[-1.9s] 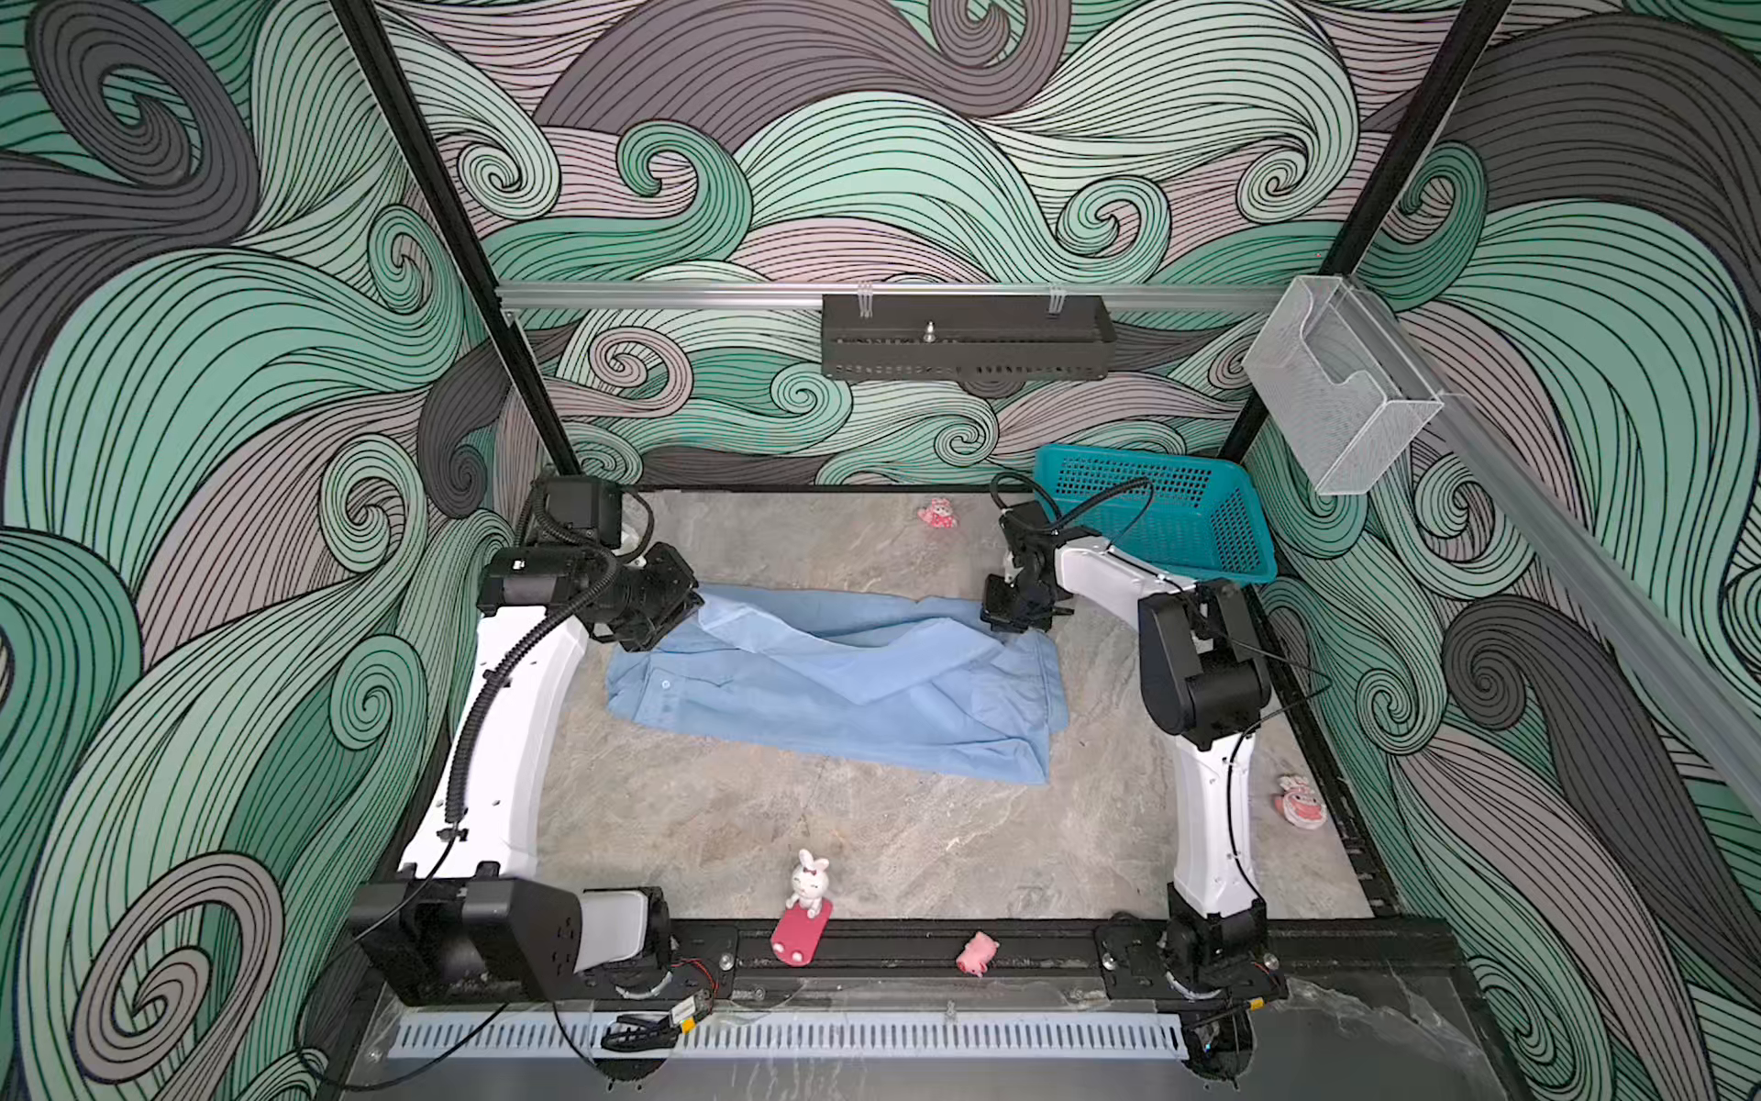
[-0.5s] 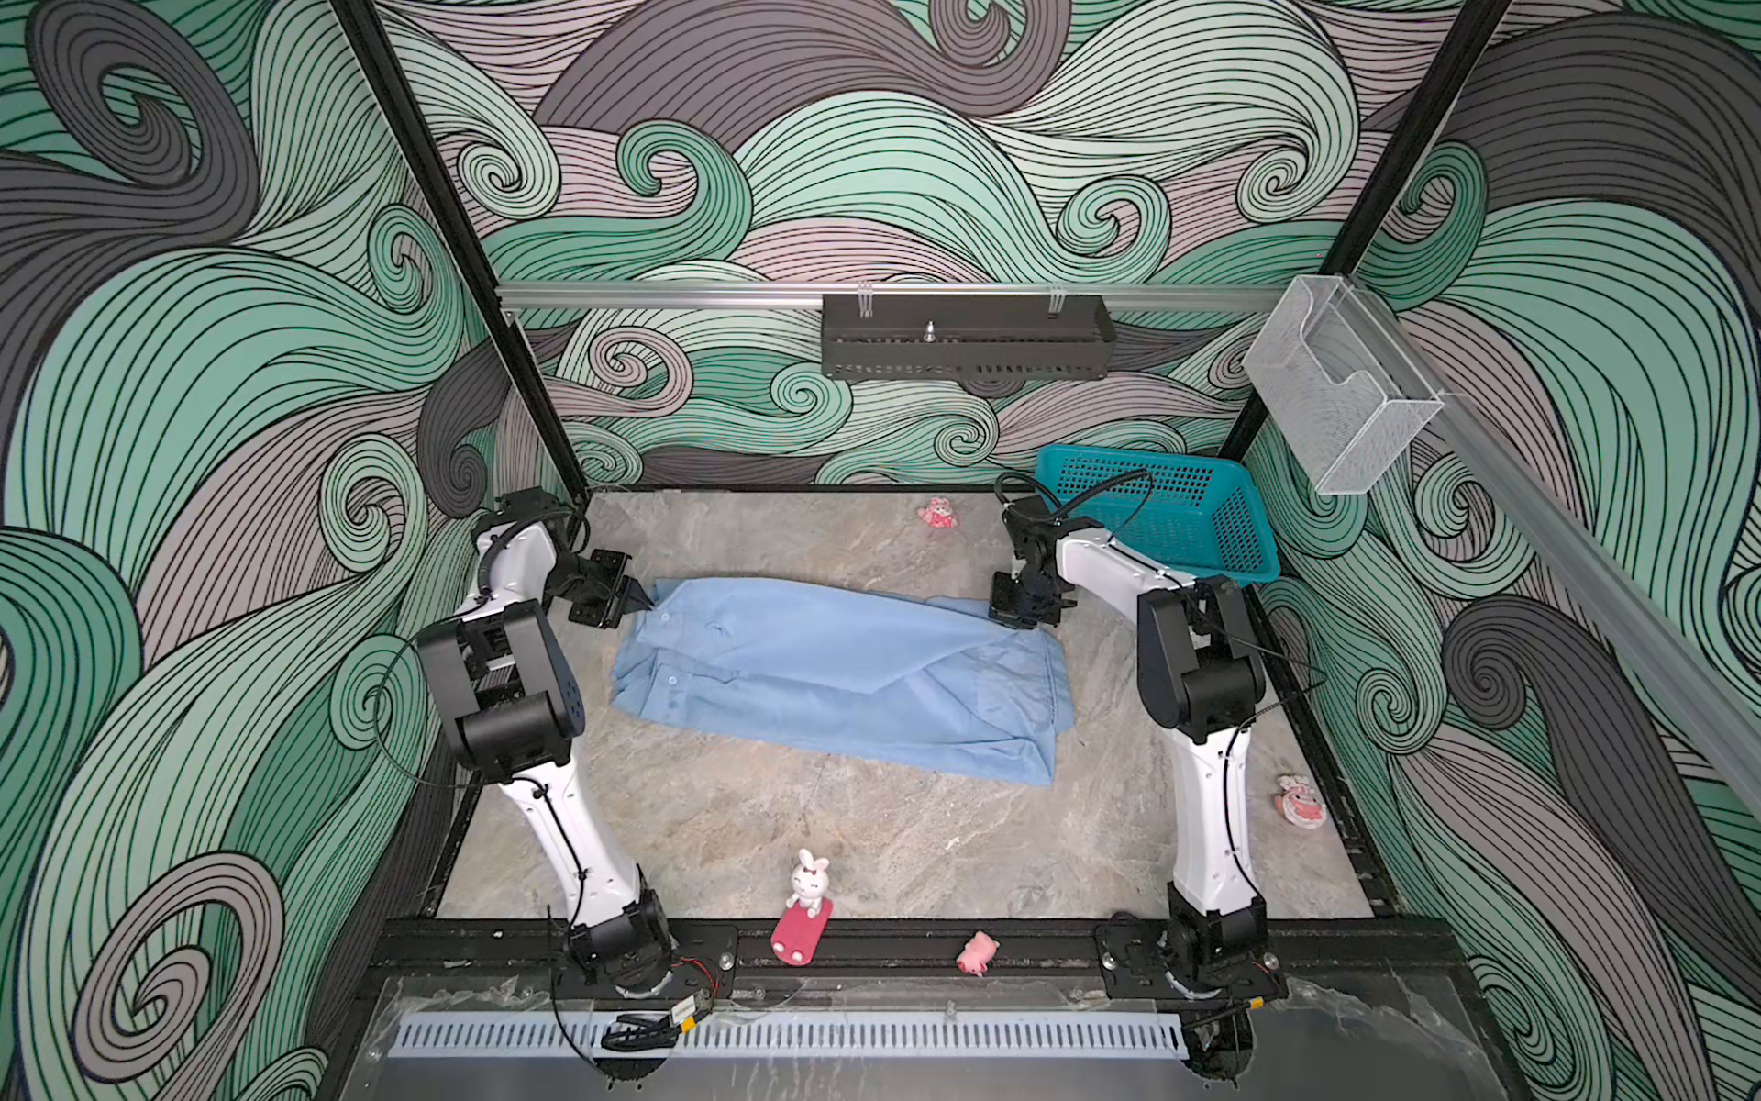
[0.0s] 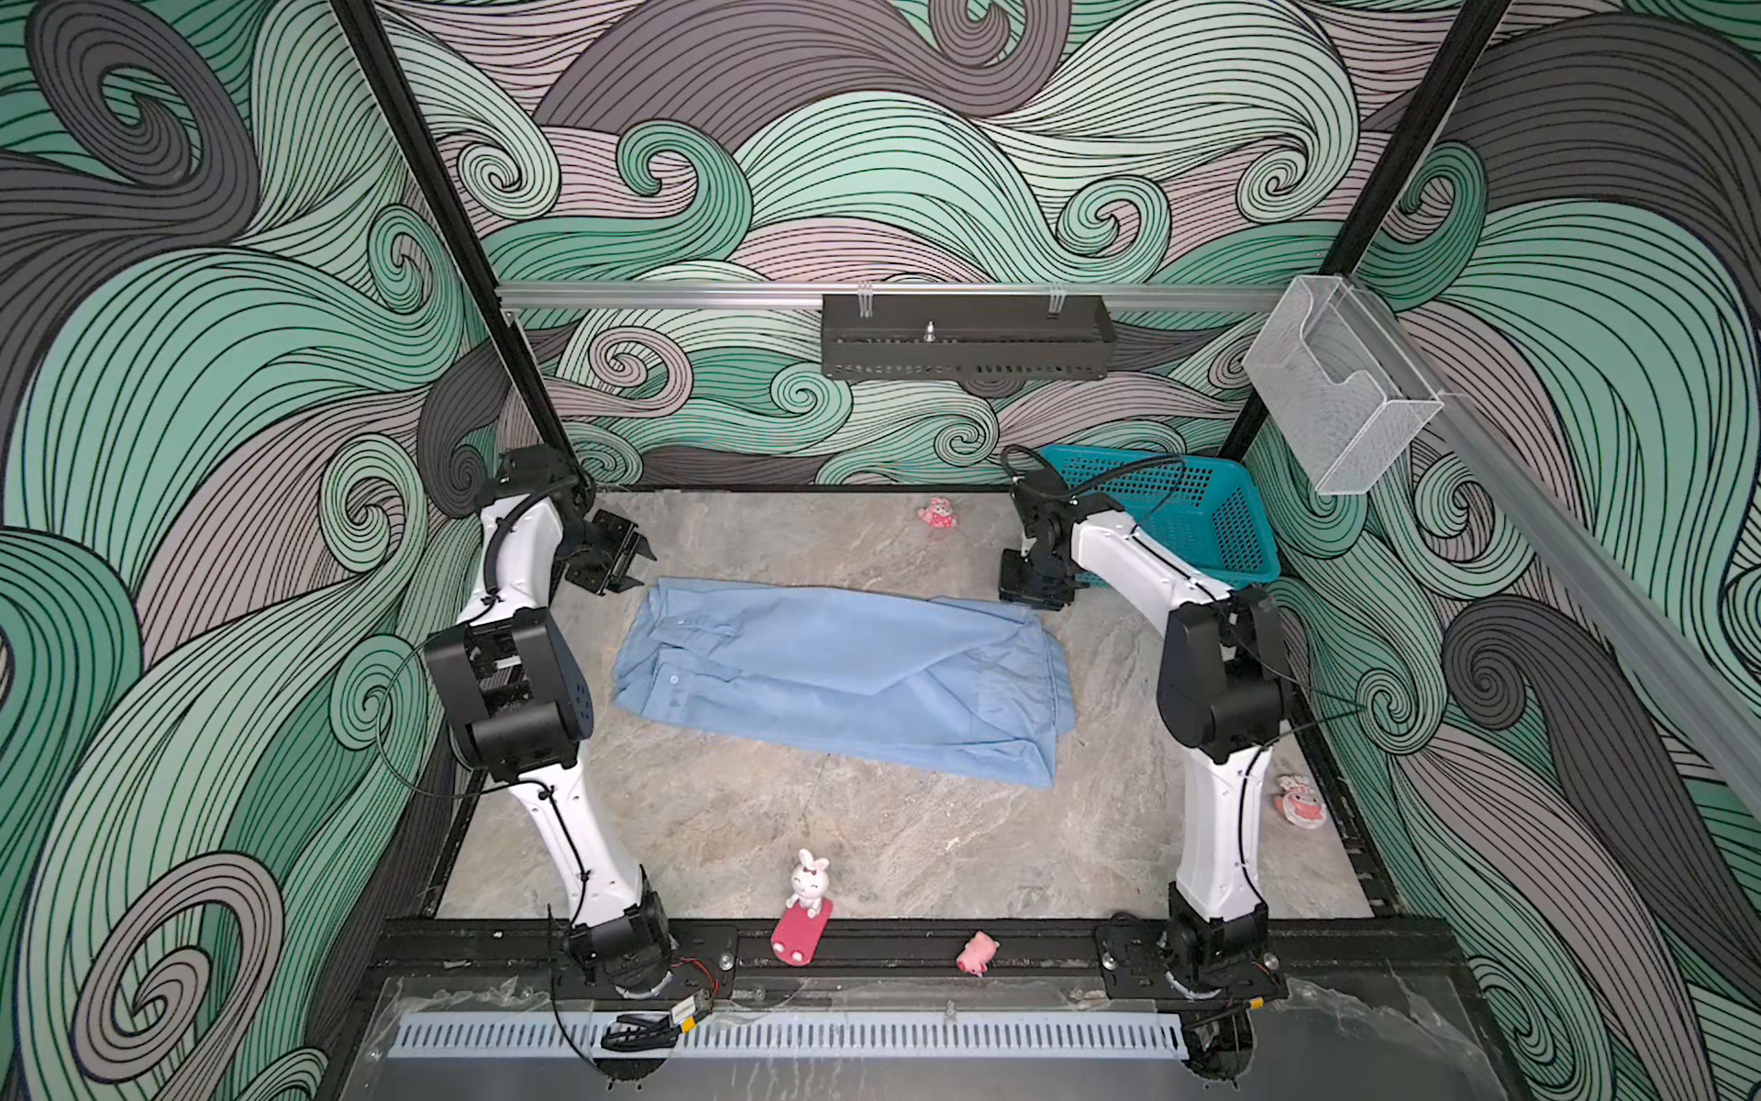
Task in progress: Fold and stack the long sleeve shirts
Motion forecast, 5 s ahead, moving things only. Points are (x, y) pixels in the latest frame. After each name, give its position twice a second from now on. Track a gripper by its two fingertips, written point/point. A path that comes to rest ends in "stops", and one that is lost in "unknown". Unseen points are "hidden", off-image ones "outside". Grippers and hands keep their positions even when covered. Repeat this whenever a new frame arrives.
light blue long sleeve shirt: (845, 674) (839, 672) (834, 669) (804, 662) (796, 665) (779, 672) (820, 675) (887, 683) (916, 688) stops
small pink toy: (935, 515) (935, 515) (935, 515) (922, 504) (916, 498) (916, 497) (898, 486) (883, 479) stops
robot's left gripper: (646, 581)/(657, 559) (716, 634)/(734, 622) (704, 712)/(721, 701) (717, 750)/(733, 736) (688, 670)/(713, 652) (667, 725)/(690, 711) (742, 782)/(762, 771) (859, 805)/(879, 794) (872, 778)/(900, 762) (793, 808)/(826, 790) (809, 825)/(840, 807)
robot's right gripper: (1003, 599)/(1030, 605) (992, 715)/(1023, 715) (982, 659)/(1003, 660) (932, 578)/(952, 580) (947, 579)/(982, 587) (907, 640)/(941, 651) (924, 585)/(952, 596) (927, 570)/(951, 579) (946, 551)/(981, 561) (992, 704)/(1035, 716) (985, 805)/(1028, 821)

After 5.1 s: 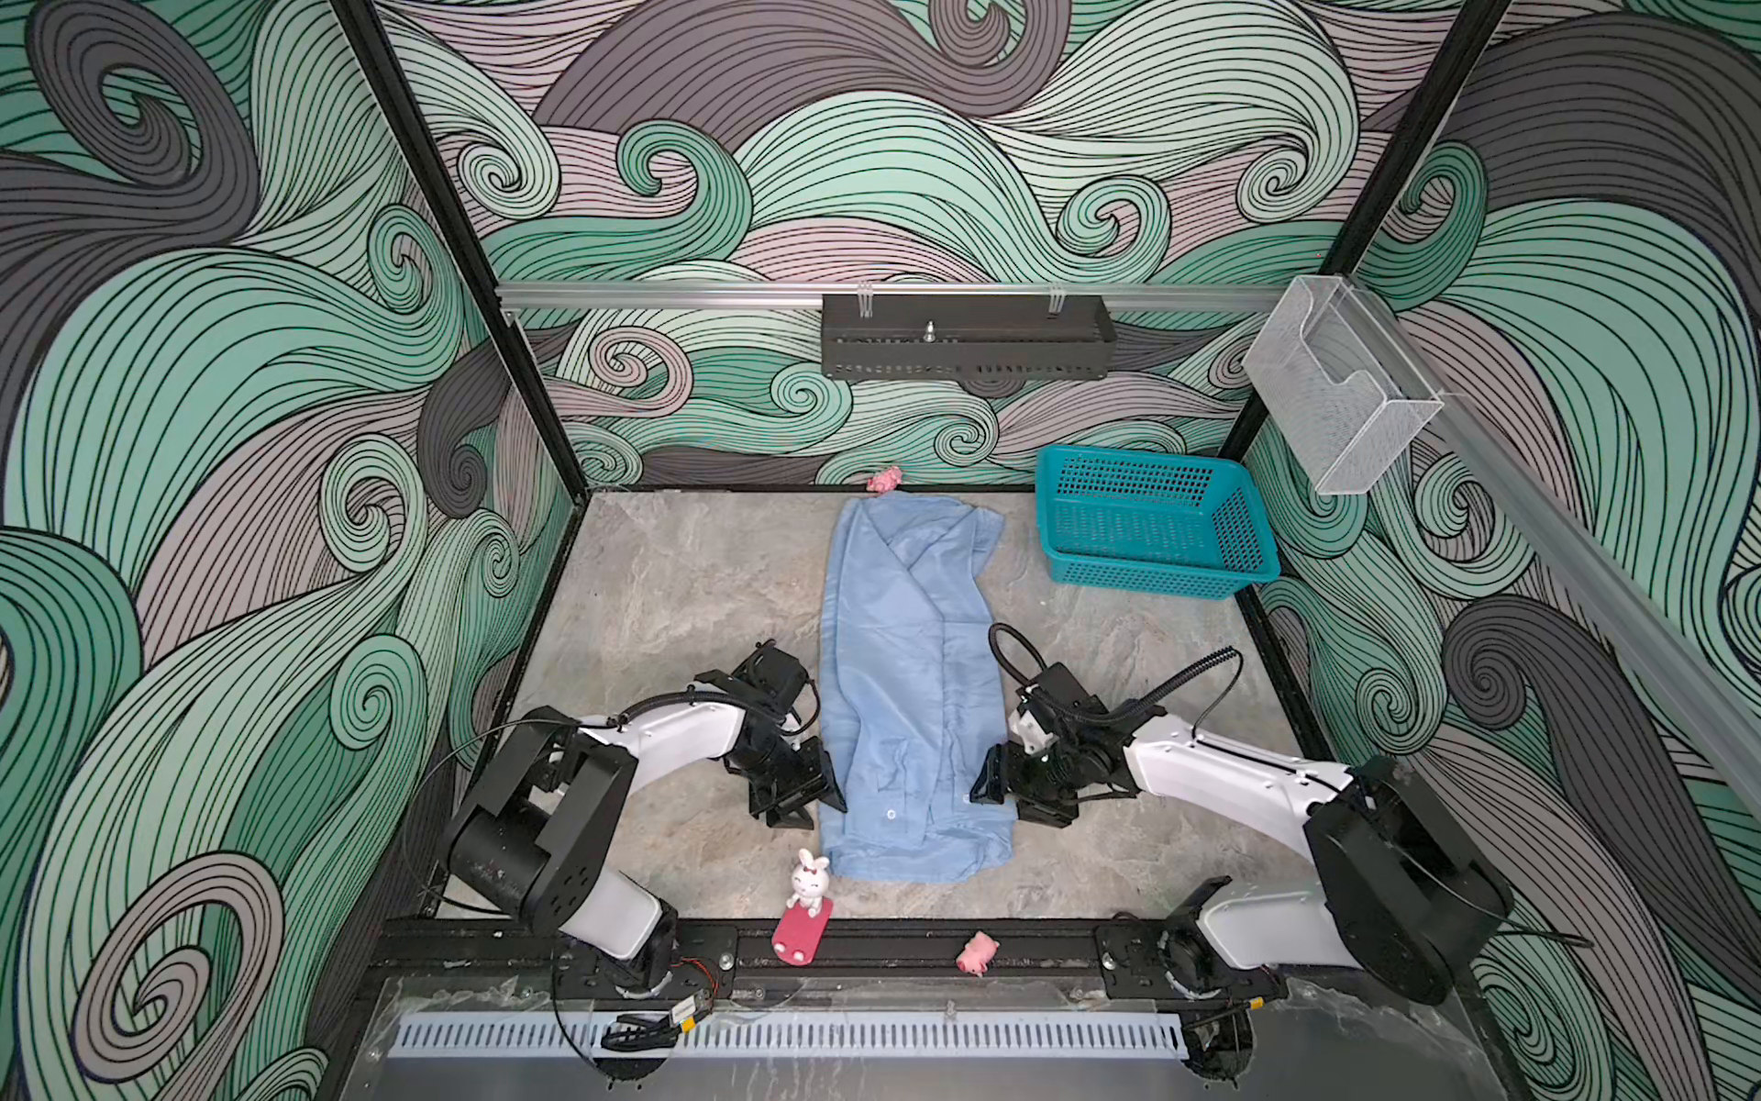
light blue long sleeve shirt: (916, 688) (914, 688) (914, 691) (914, 693) (921, 689) (924, 637) (923, 616) (922, 597) stops
robot's left gripper: (815, 826)/(846, 810) (846, 835)/(862, 826) (852, 837)/(853, 836) (851, 832)/(851, 832) (858, 820)/(859, 819) (881, 711)/(882, 711) (881, 631)/(882, 630) (884, 589)/(884, 588) (881, 607)/(892, 586) (877, 596)/(894, 558) (889, 541)/(899, 501)
robot's right gripper: (972, 800)/(1013, 816) (961, 801)/(995, 817) (976, 824)/(1014, 840) (980, 827)/(981, 828) (989, 831)/(990, 832) (978, 724)/(979, 725) (962, 636)/(963, 637) (962, 602)/(963, 603) (961, 594)/(968, 608) (962, 560)/(977, 595) (963, 538)/(977, 574)

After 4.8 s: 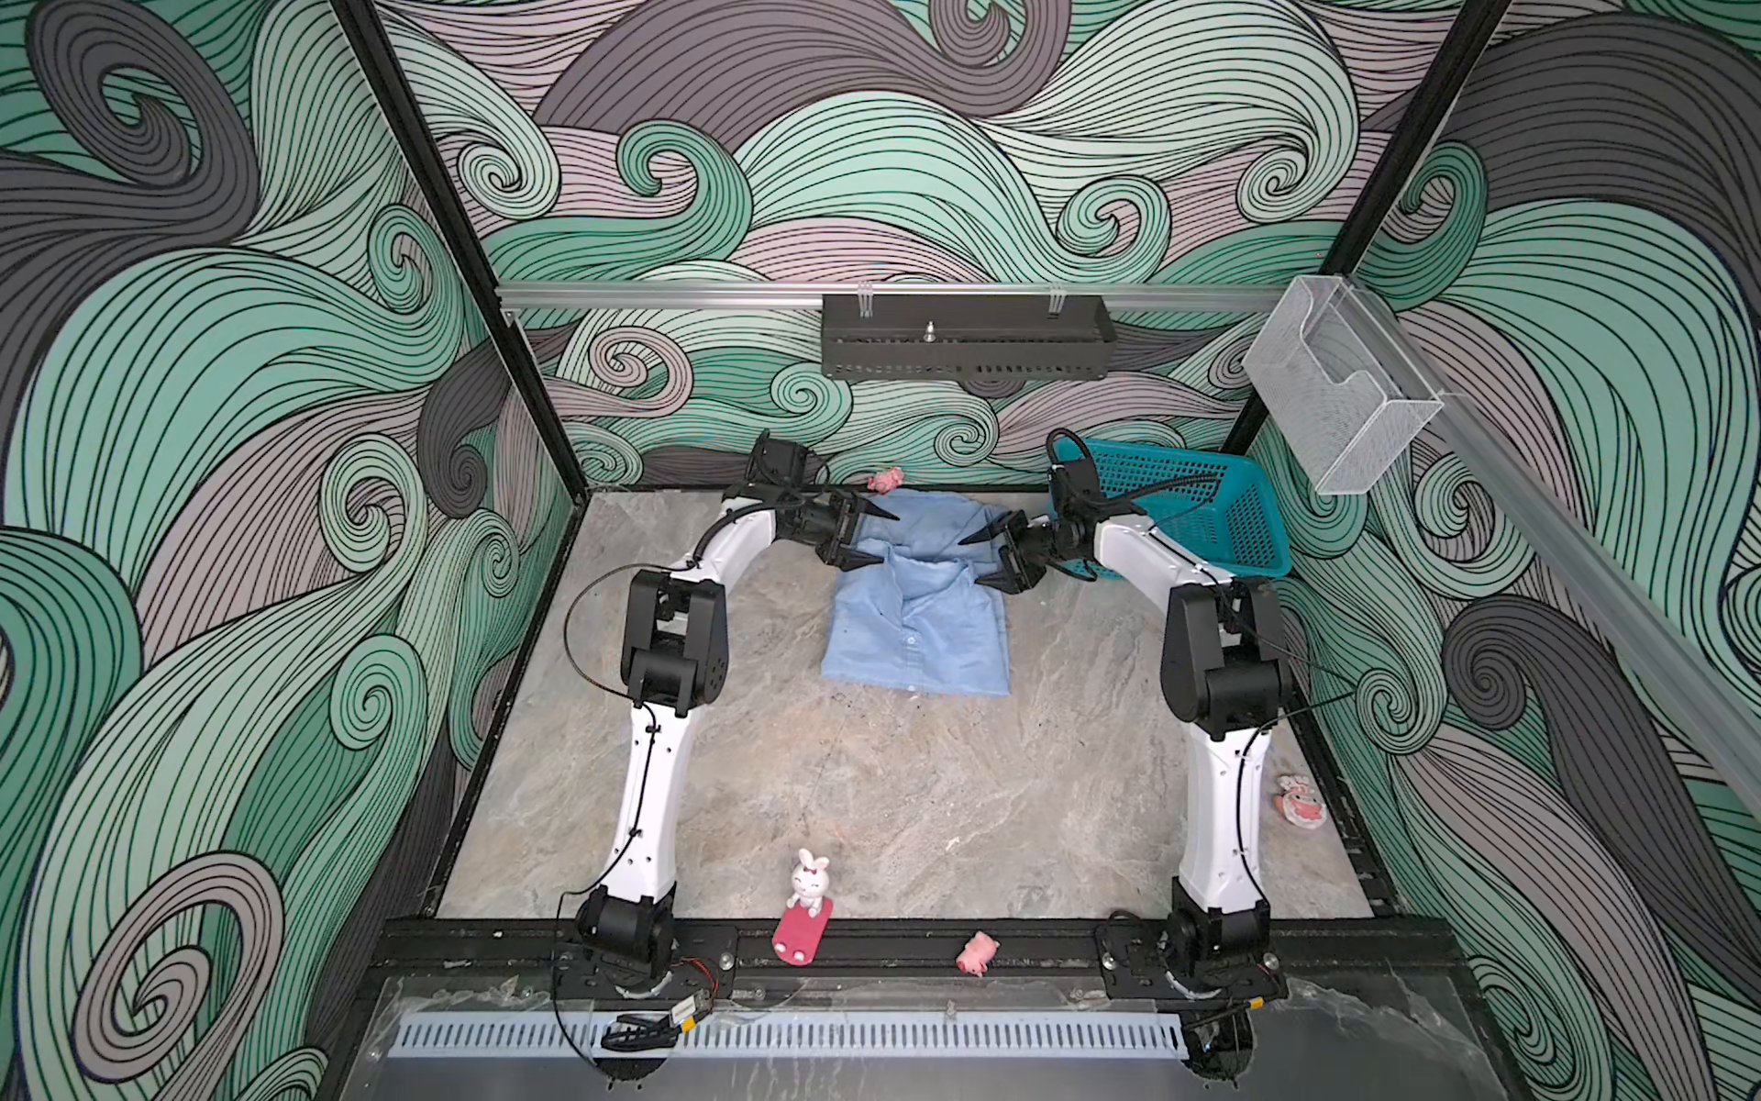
light blue long sleeve shirt: (919, 595) (919, 595) (919, 595) (917, 593) (903, 608) (894, 665) stops
robot's left gripper: (885, 558)/(898, 519) (872, 539)/(882, 500) (867, 641)/(879, 620) (874, 673)/(885, 655) (834, 660)/(851, 635) (767, 644)/(787, 610) (763, 700)/(786, 665) (762, 716)/(785, 680) (762, 729)/(786, 692) (790, 752)/(817, 718) (799, 750)/(824, 717)
robot's right gripper: (962, 543)/(976, 578) (973, 543)/(992, 574) (928, 589)/(937, 594) (930, 572)/(936, 575) (945, 606)/(955, 609) (912, 703)/(941, 708) (930, 682)/(962, 690) (942, 702)/(942, 702) (961, 711)/(983, 715) (938, 644)/(960, 645) (934, 672)/(950, 673)

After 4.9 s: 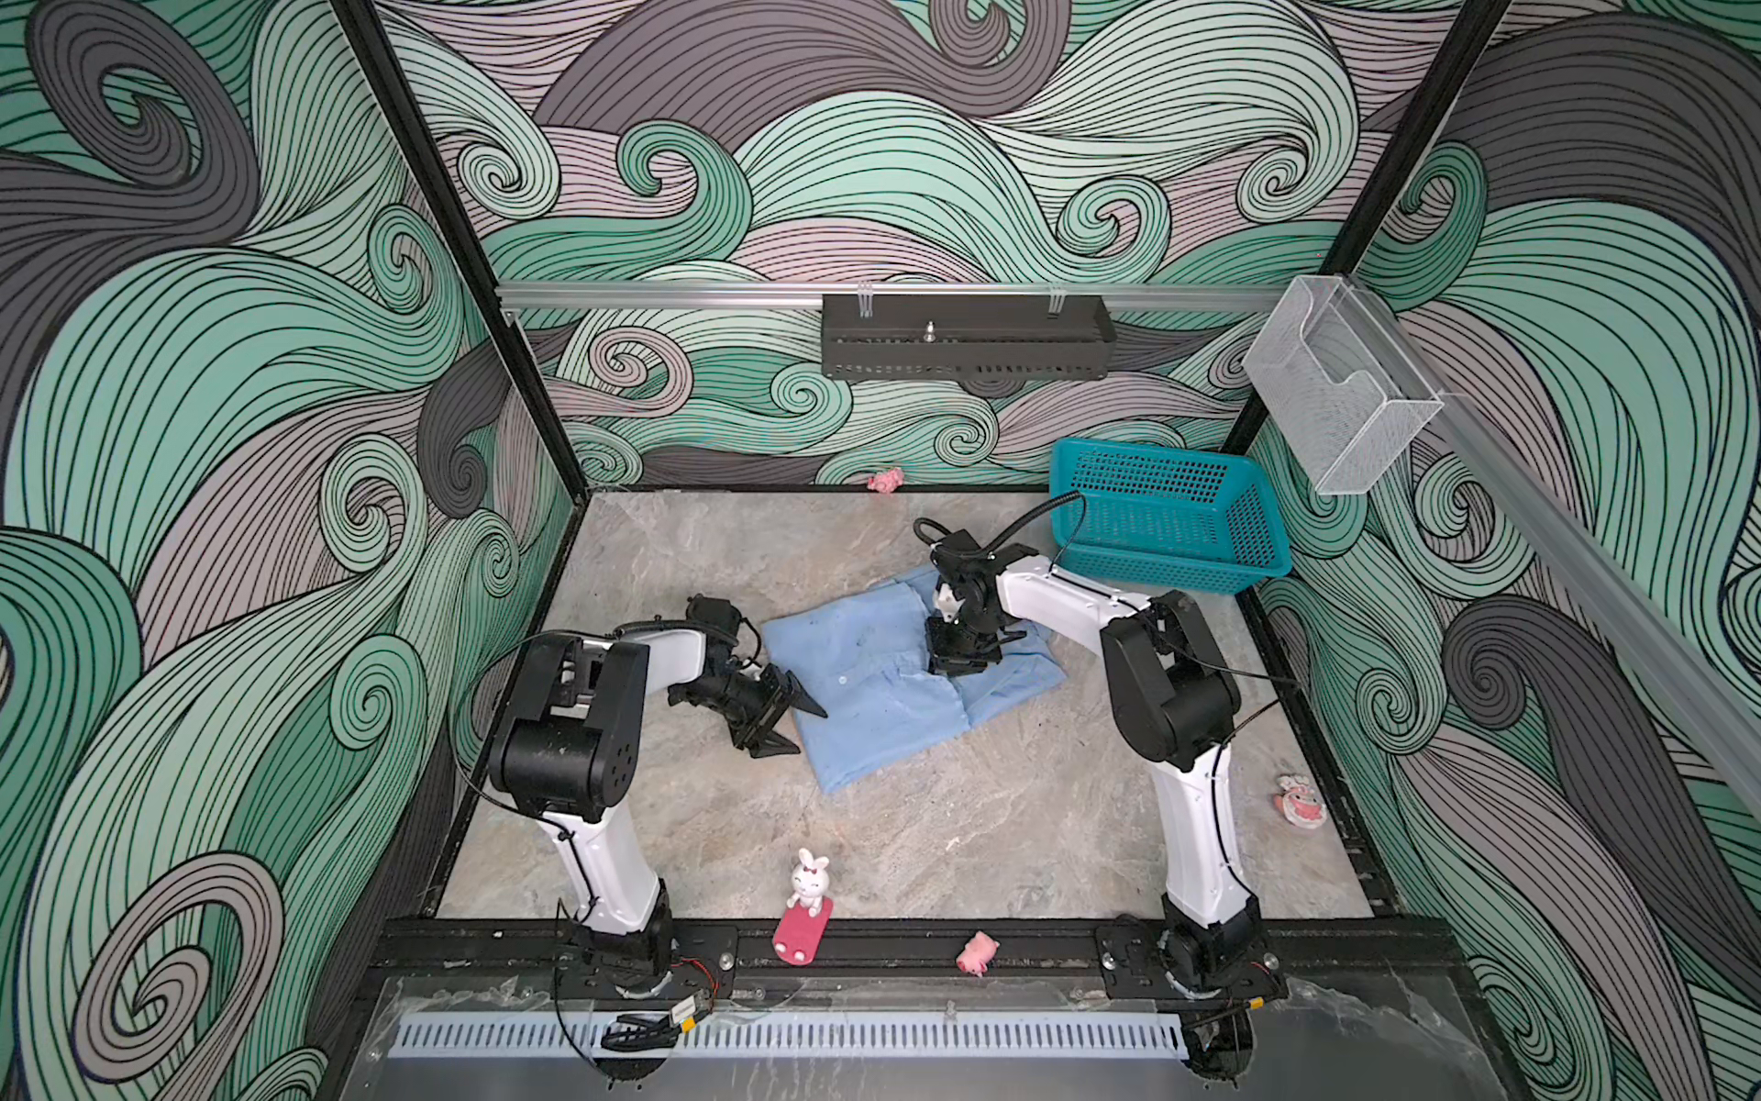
light blue long sleeve shirt: (897, 672) (897, 672) (886, 670) (859, 674) (836, 669) (834, 669) (854, 673) (875, 674) (893, 674) stops
robot's left gripper: (799, 750)/(825, 716) (799, 734)/(823, 703) (810, 705)/(819, 694) (758, 692)/(759, 691) (709, 661)/(710, 660) (747, 632)/(748, 632) (836, 635)/(837, 635) (877, 657)/(878, 657) (912, 634)/(913, 634) (919, 637)/(920, 637) (926, 648)/(927, 648)
robot's right gripper: (932, 673)/(949, 675) (936, 672)/(950, 673) (930, 677)/(943, 678) (890, 691)/(903, 693) (895, 647)/(906, 650) (941, 655)/(953, 658) stops

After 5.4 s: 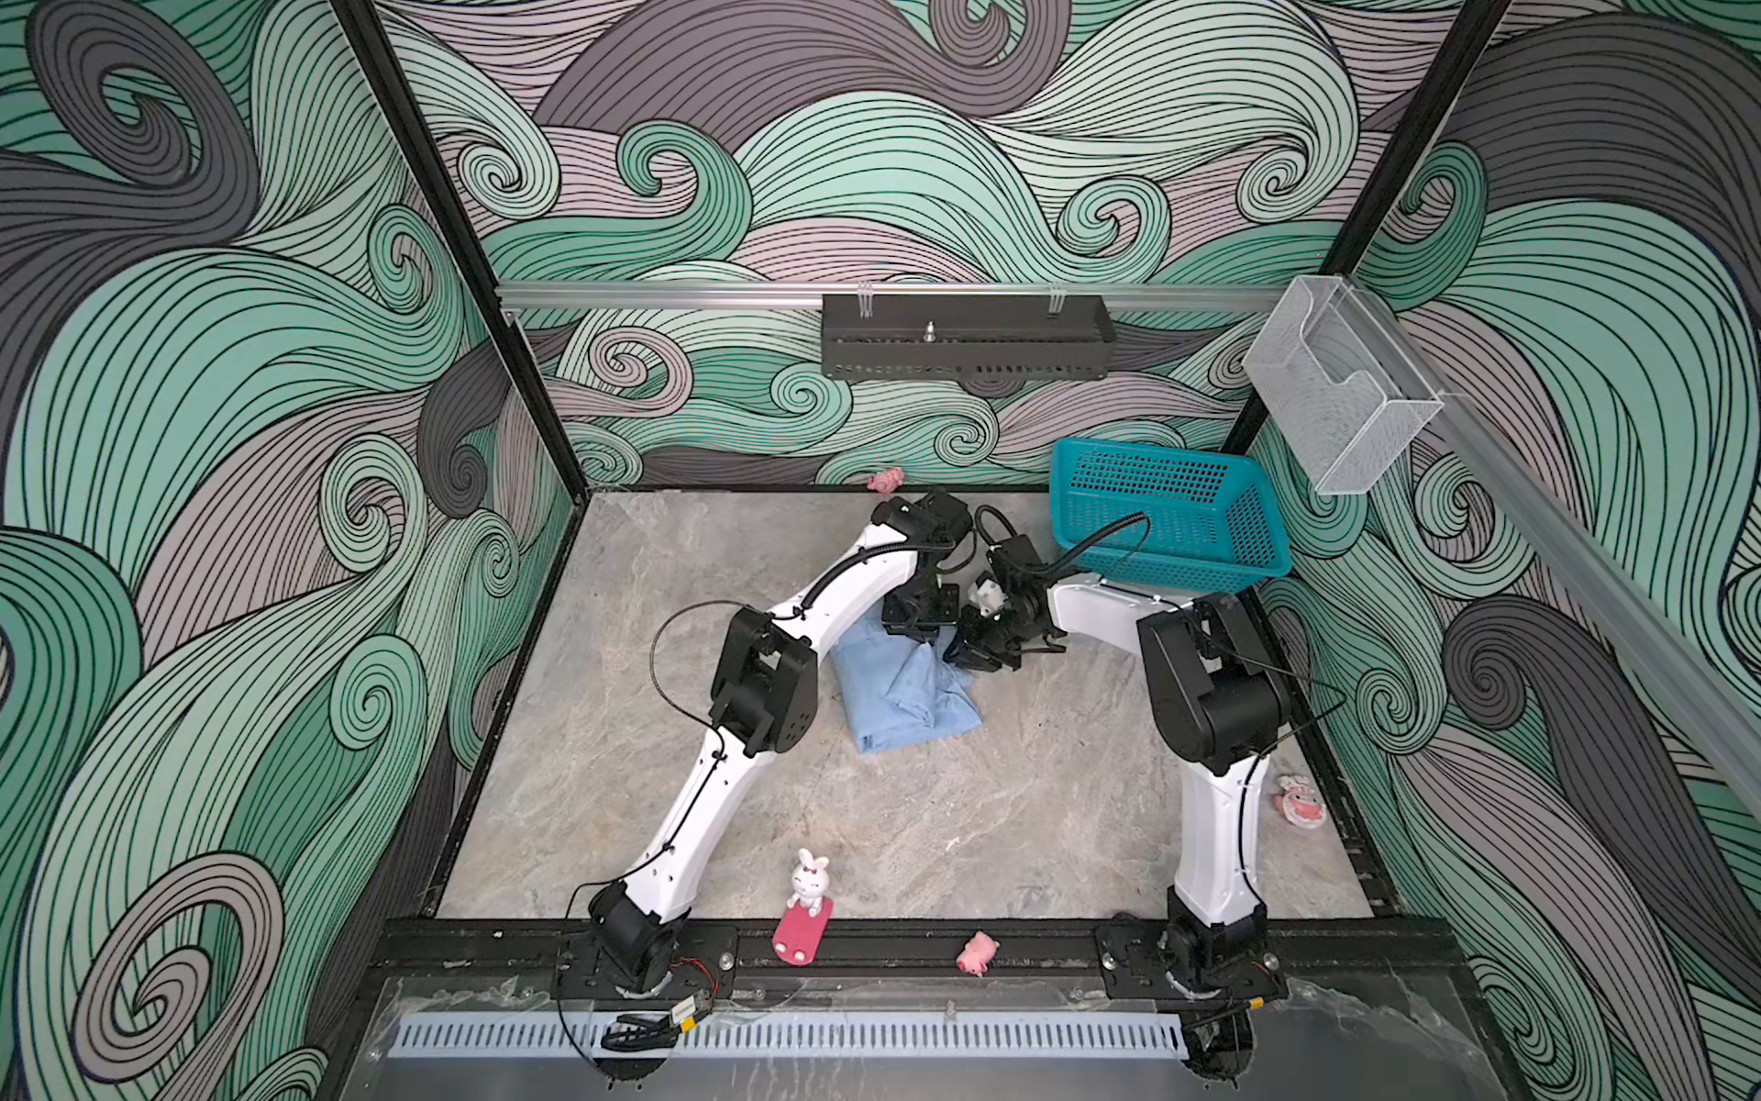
light blue long sleeve shirt: (903, 669) (897, 661) (897, 656) (898, 655) (919, 648) (953, 663) (926, 657) (900, 651) (880, 646) (880, 642) (895, 641)
robot's left gripper: (933, 644)/(934, 644) (926, 629)/(955, 629) (864, 587)/(897, 581) (812, 643)/(843, 632) (815, 634)/(845, 622) (816, 634)/(844, 623) (815, 634)/(842, 624) (783, 622)/(809, 611) (813, 620)/(835, 606) (834, 623)/(853, 607) (837, 632)/(854, 619)
robot's right gripper: (944, 660)/(954, 664) (956, 648)/(974, 656) (943, 631)/(972, 639) (930, 633)/(948, 637) (955, 614)/(956, 615) (1003, 672)/(1004, 672) (976, 666)/(977, 666) (911, 652)/(928, 655) (877, 672)/(889, 674) (905, 720)/(910, 721) (902, 685)/(926, 691)

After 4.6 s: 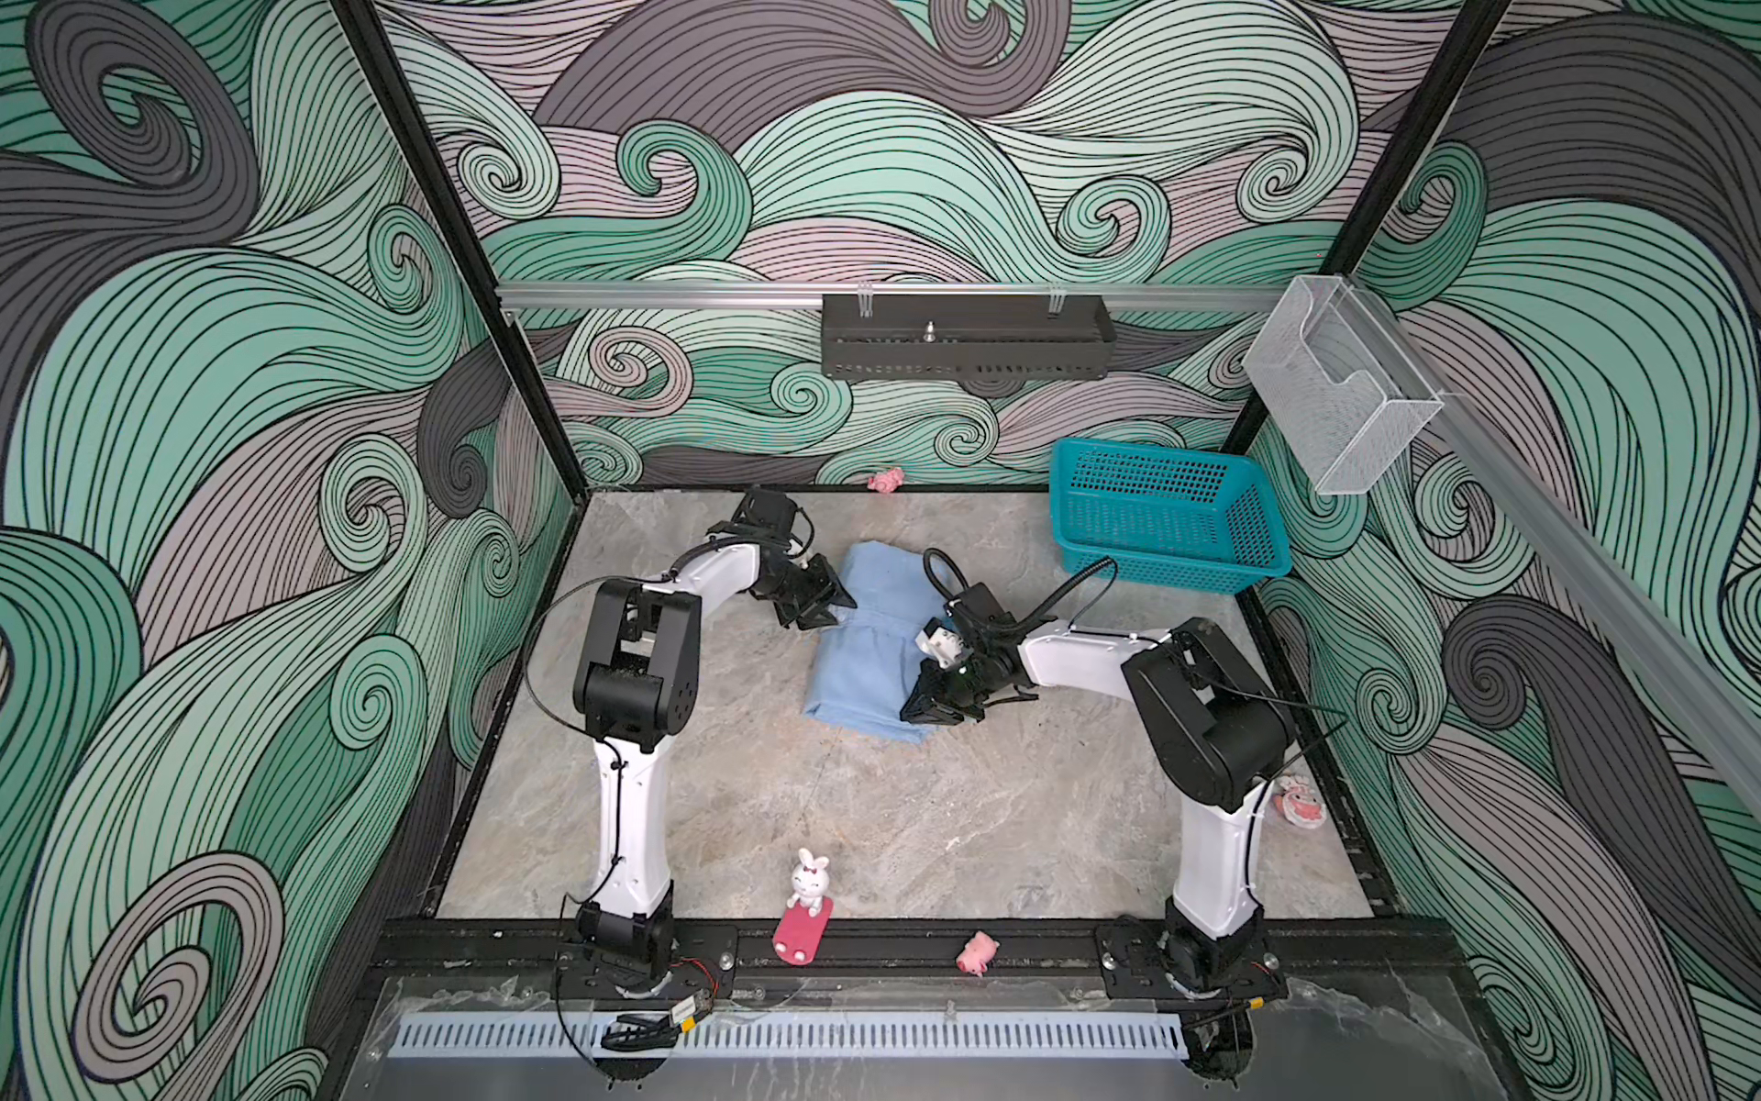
light blue long sleeve shirt: (880, 641) (898, 642) (904, 644) (902, 645) (897, 647) (892, 646) (865, 643) (856, 644) (845, 634) (832, 620) (834, 617)
robot's left gripper: (839, 621)/(857, 606) (833, 637)/(853, 623) (825, 620)/(849, 604) (853, 579)/(871, 563) (891, 584)/(900, 573) (845, 596)/(850, 590) (781, 606)/(791, 591) (806, 596)/(816, 580) (806, 610)/(815, 595) (780, 584)/(794, 562) (803, 545)/(838, 540)
robot's right gripper: (903, 719)/(910, 721) (893, 639)/(914, 644) (928, 603)/(939, 608) (935, 613)/(957, 621) (910, 705)/(921, 709) (933, 699)/(941, 701) (918, 675)/(934, 677) (848, 682)/(859, 684) (865, 723)/(875, 725) (848, 684)/(862, 685) (964, 632)/(972, 630)

